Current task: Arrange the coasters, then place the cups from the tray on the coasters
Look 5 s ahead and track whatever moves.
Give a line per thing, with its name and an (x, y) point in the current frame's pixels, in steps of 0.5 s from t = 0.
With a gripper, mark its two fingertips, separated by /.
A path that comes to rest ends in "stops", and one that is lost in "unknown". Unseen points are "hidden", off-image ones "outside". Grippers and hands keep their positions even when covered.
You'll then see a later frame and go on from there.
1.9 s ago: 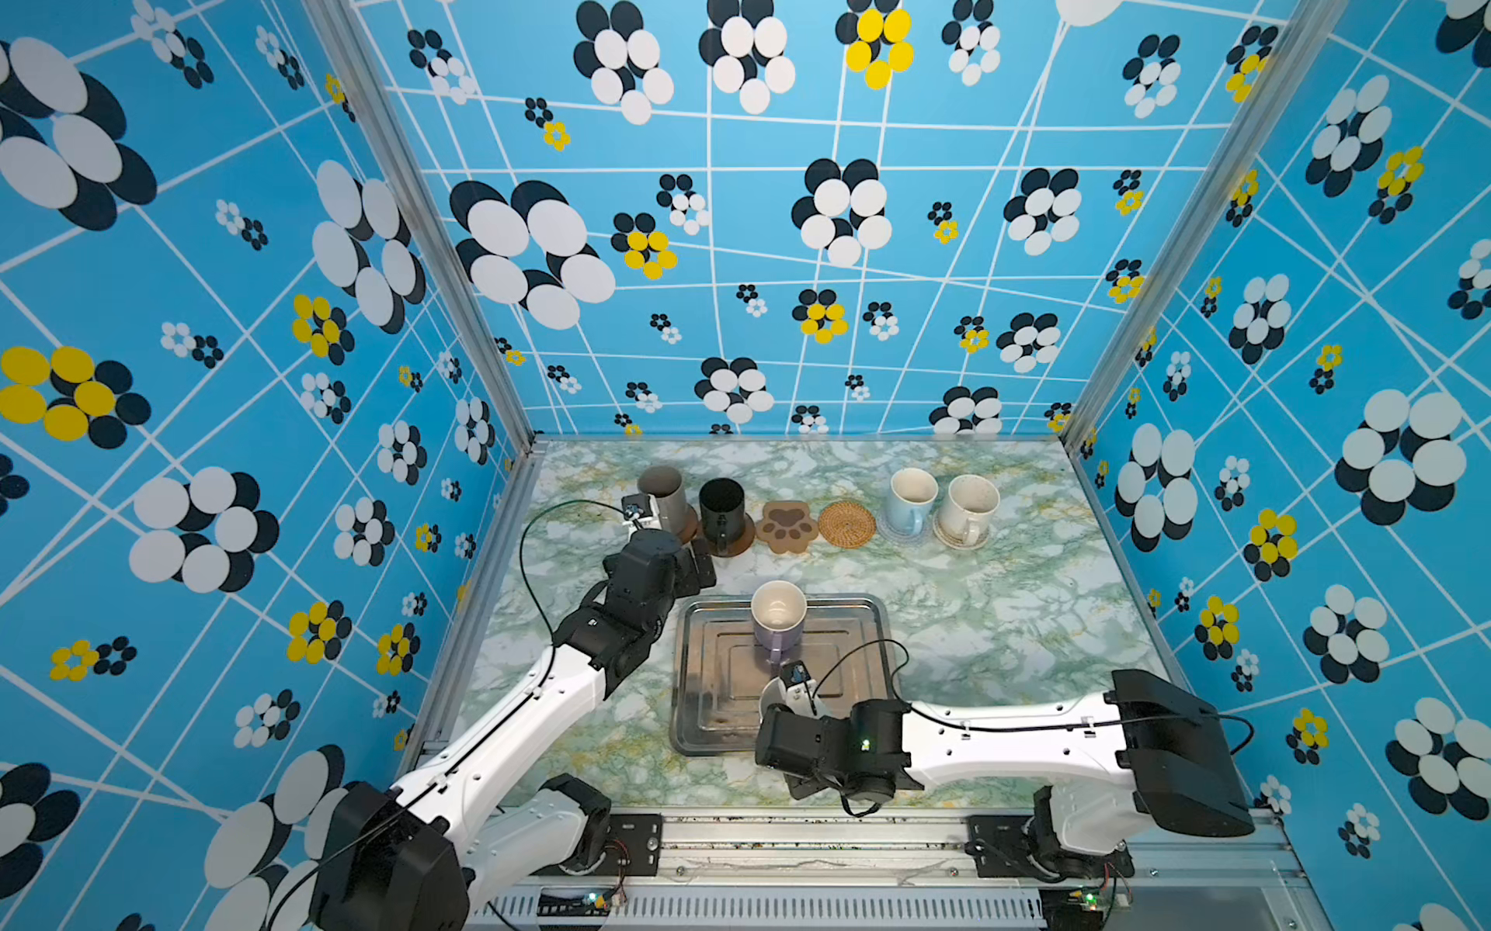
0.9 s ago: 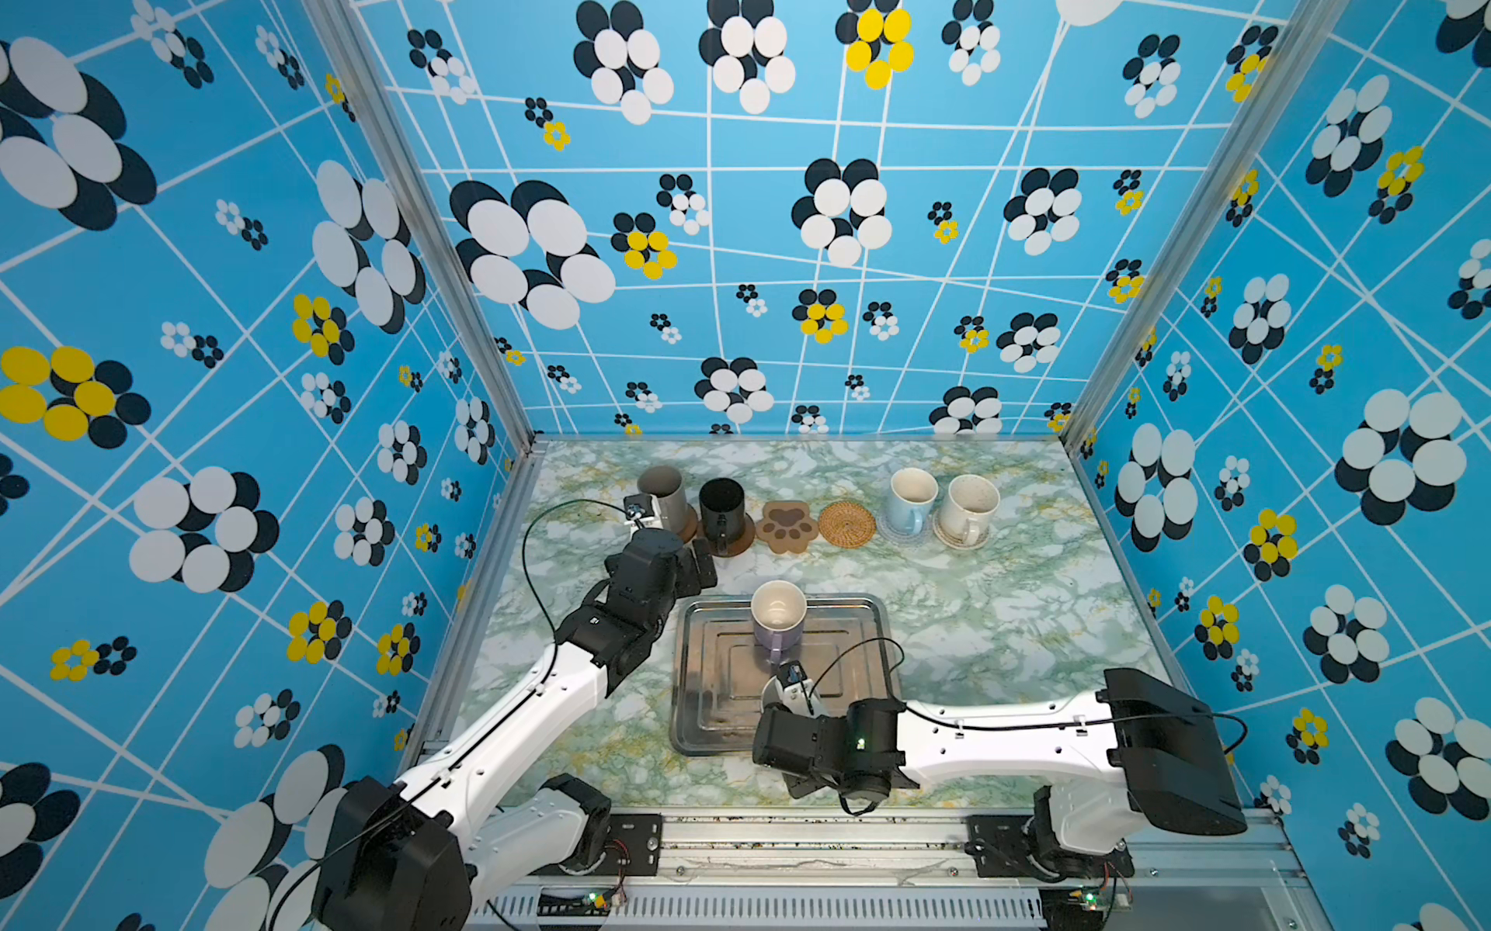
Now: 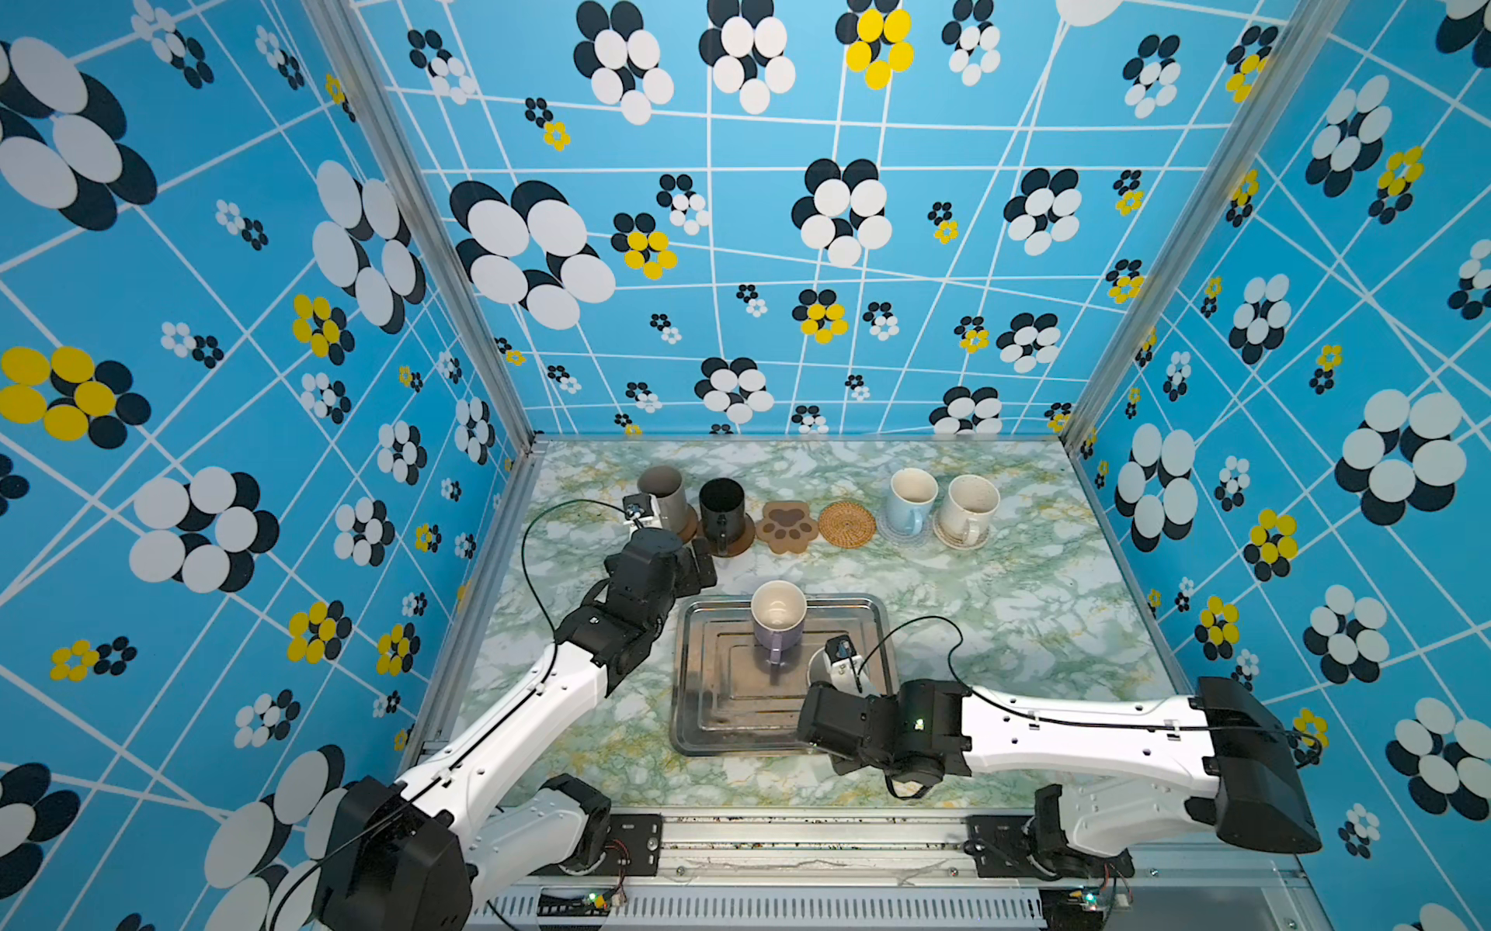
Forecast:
blue-grey mug: (832, 680) (863, 635) (862, 572) (852, 523) (852, 509) stops
robot's right gripper: (841, 726)/(850, 723) (872, 676)/(881, 673) (867, 607)/(876, 606) (849, 550)/(857, 549) (847, 526)/(855, 525) (853, 528)/(860, 527) (851, 533)/(859, 532) (851, 533)/(858, 532) (846, 532)/(862, 530) (845, 538)/(877, 534) (868, 528)/(907, 525)

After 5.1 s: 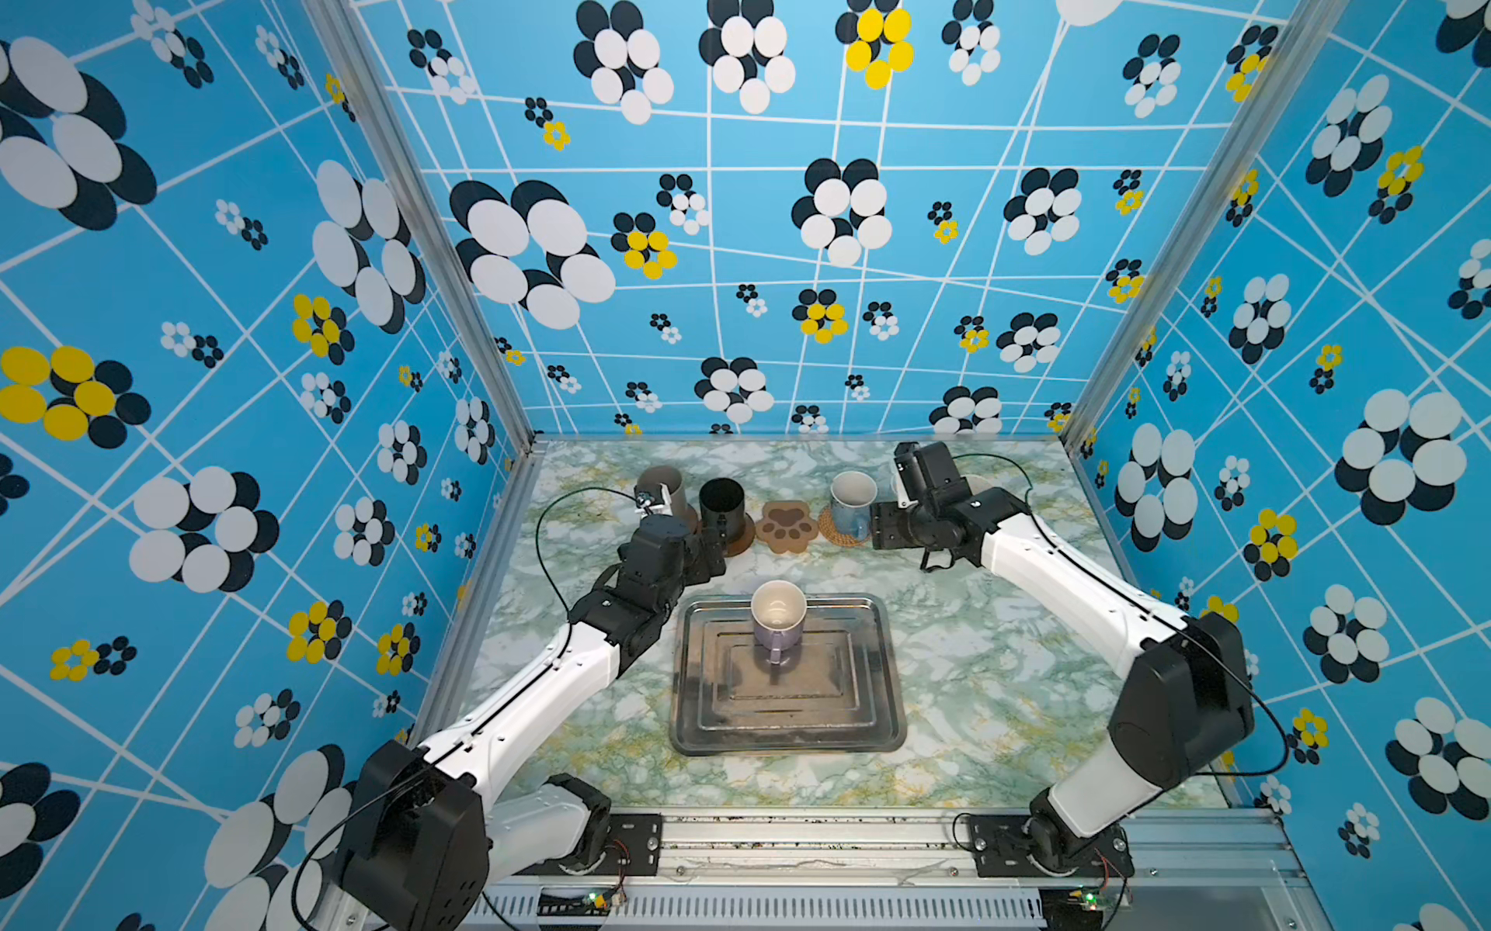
robot's left gripper: (656, 542)/(713, 532) (686, 542)/(742, 537) (713, 552)/(773, 558) (723, 607)/(782, 623) (730, 641)/(788, 657) (737, 654)/(790, 668) (756, 652)/(788, 659) (766, 647)/(785, 651) stops
robot's right gripper: (871, 525)/(912, 522) (896, 488)/(948, 492) (909, 503)/(965, 513) stops

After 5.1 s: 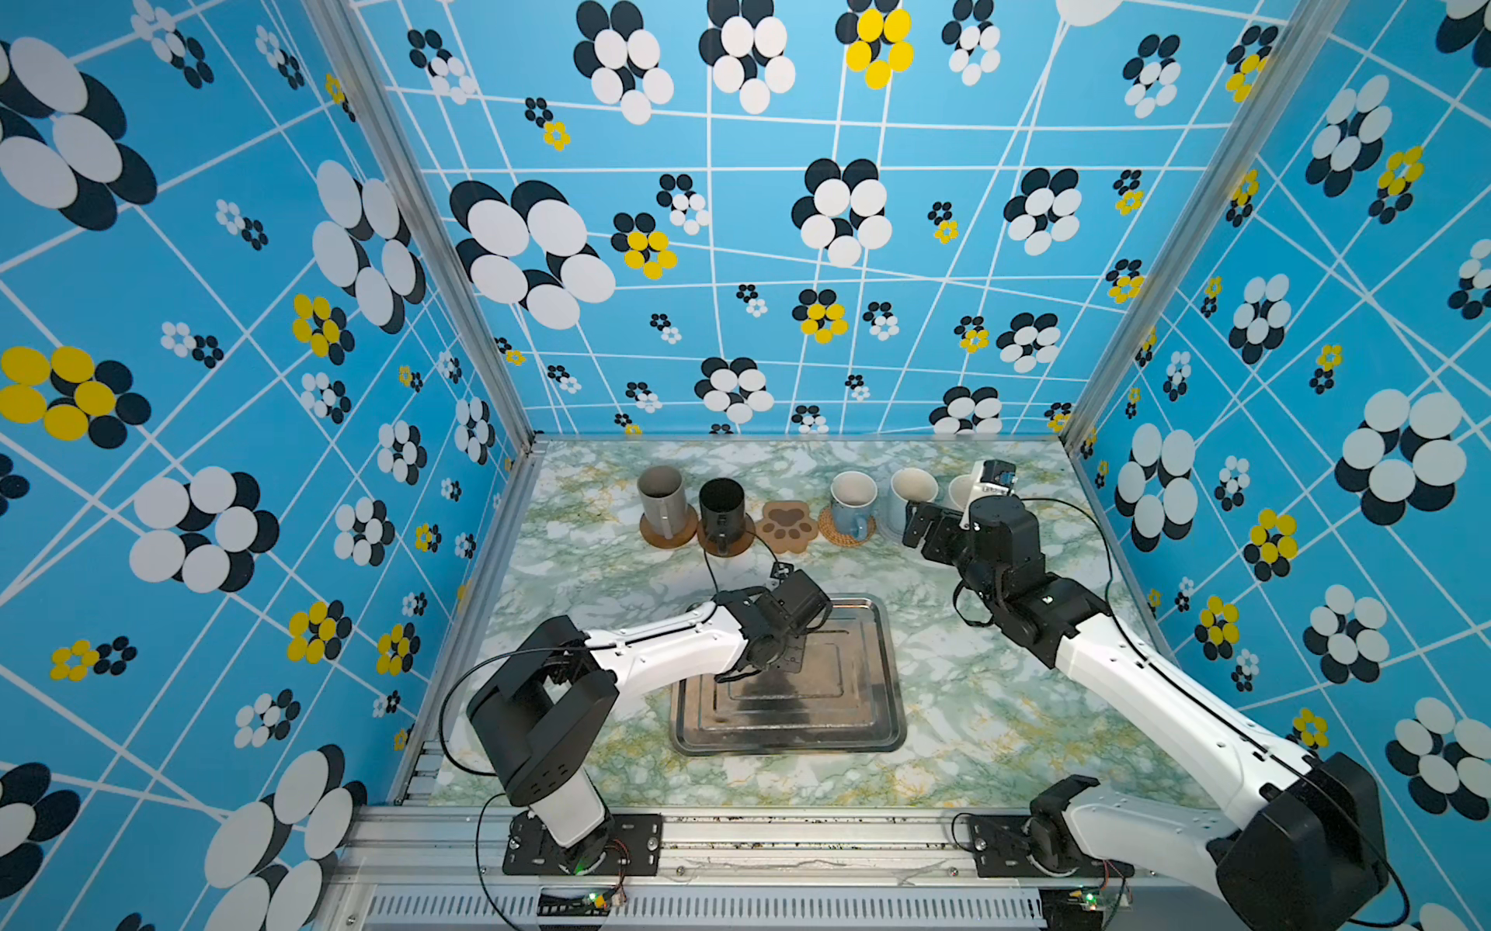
robot's left gripper: (772, 645)/(781, 647) (770, 645)/(779, 647) (771, 638)/(780, 640) (767, 637)/(777, 639) (765, 620)/(775, 622) (756, 598)/(765, 600) (758, 576)/(767, 577) (767, 553)/(776, 554) (777, 534)/(785, 536) stops

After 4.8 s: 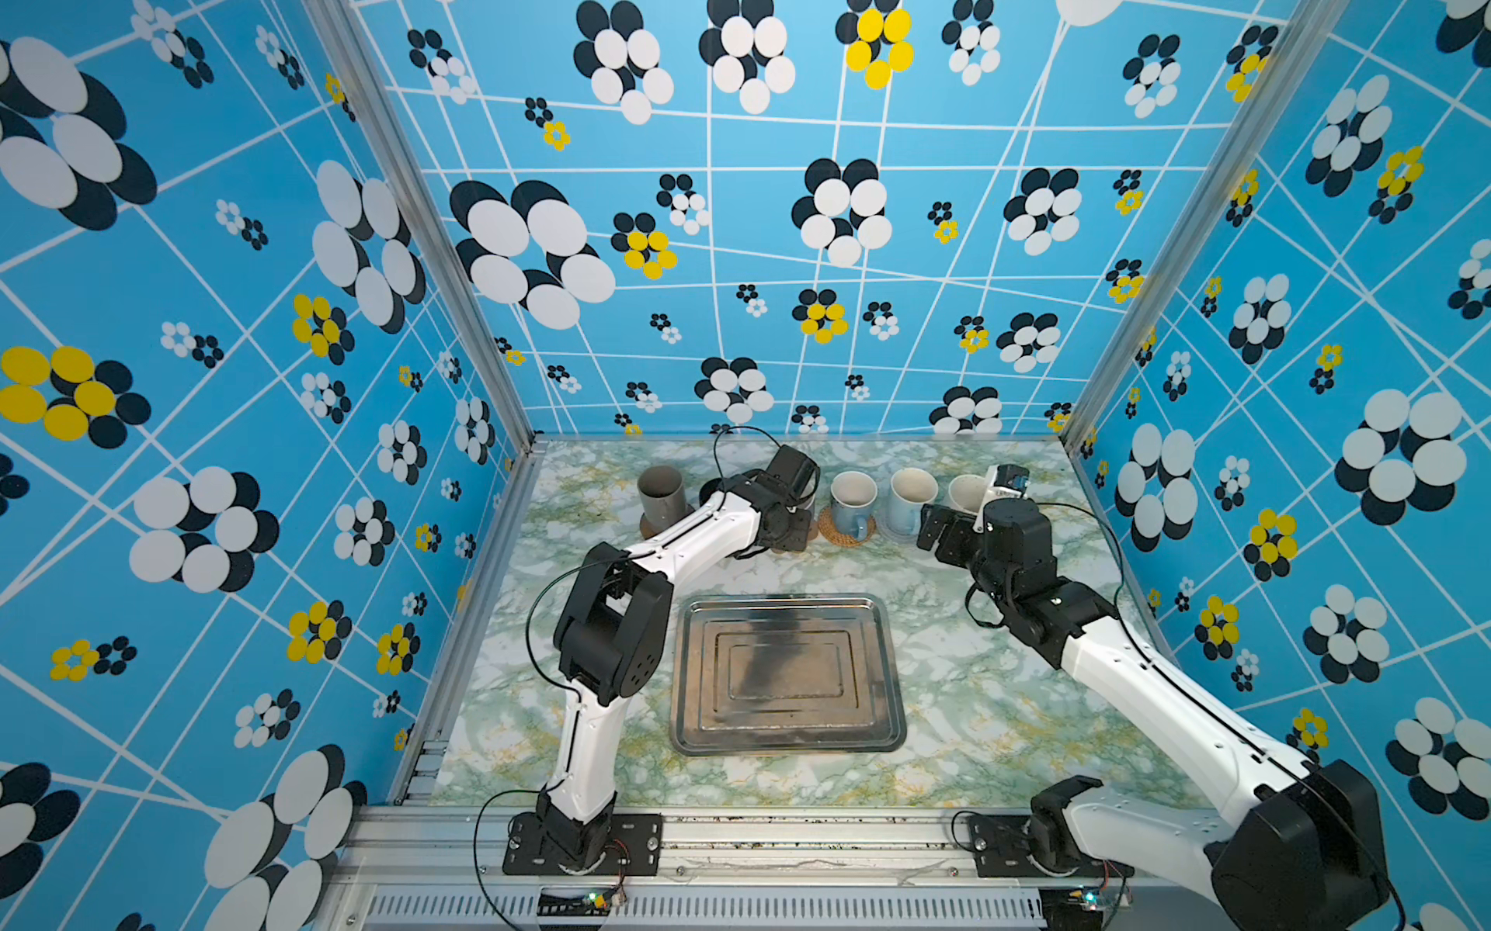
robot's left gripper: (781, 533)/(789, 534) (776, 536)/(784, 538) (776, 532)/(785, 534) (778, 533)/(786, 534) (778, 533)/(786, 535) (778, 536)/(786, 537) (779, 535)/(787, 536) (778, 535)/(787, 537) (773, 529)/(793, 533) (763, 527)/(803, 534) (753, 511)/(807, 522)

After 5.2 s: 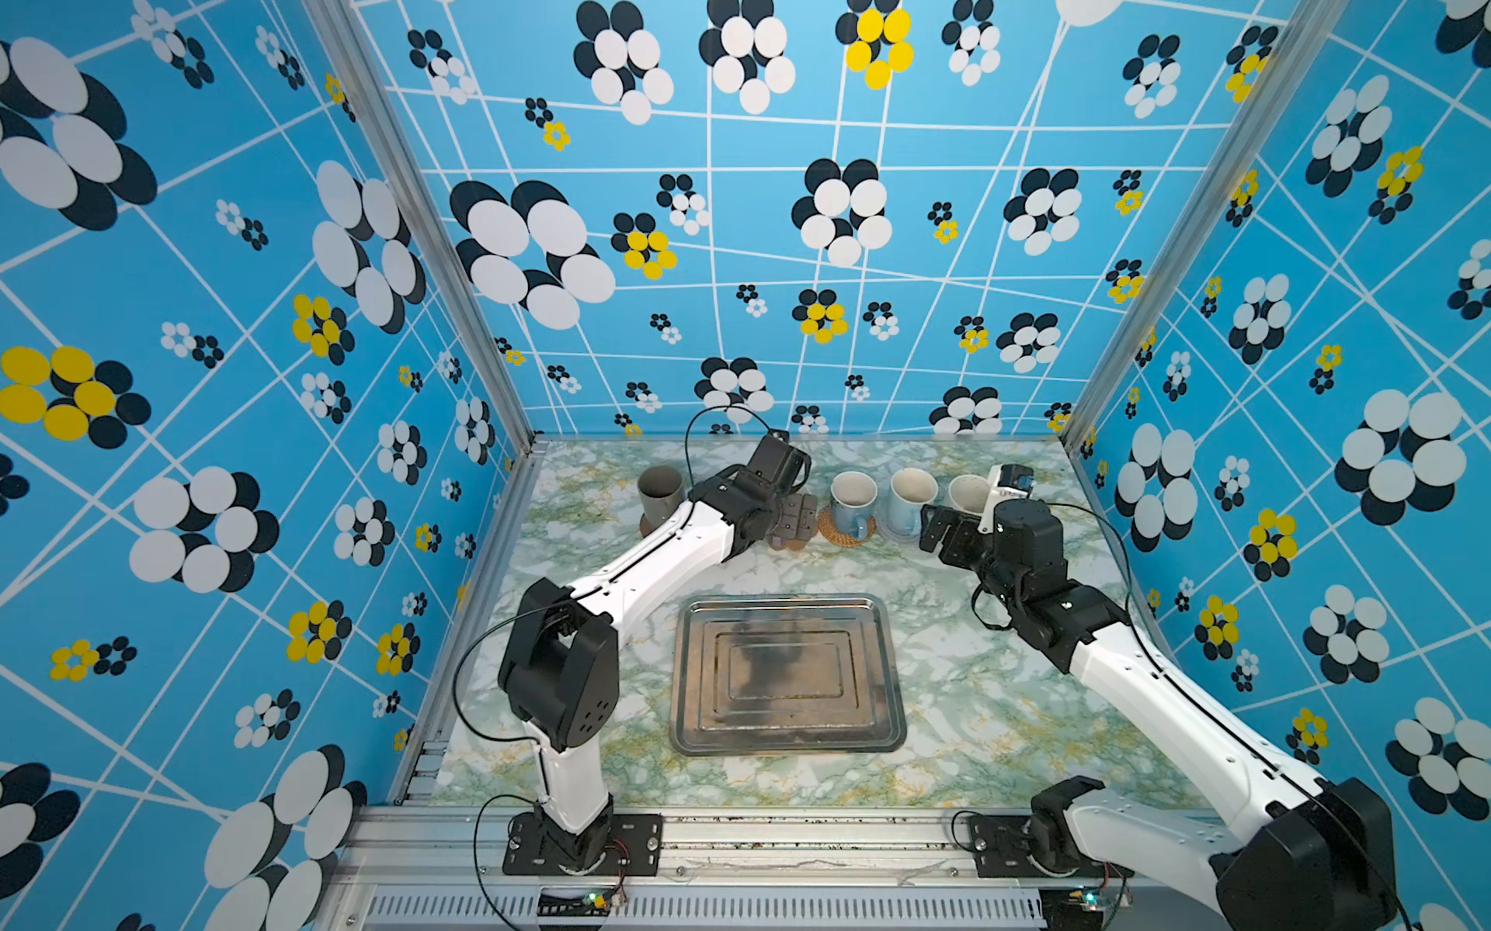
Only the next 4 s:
robot's left gripper: (747, 502)/(804, 513) (670, 516)/(734, 531) (597, 575)/(660, 580) (584, 575)/(645, 574) (588, 567)/(647, 566) (605, 569)/(662, 573) (596, 556)/(652, 557) stops
robot's right gripper: (924, 509)/(980, 524) (942, 537)/(1005, 538) (965, 583)/(1024, 583) (967, 569)/(1024, 571) (971, 554)/(1026, 558) stops

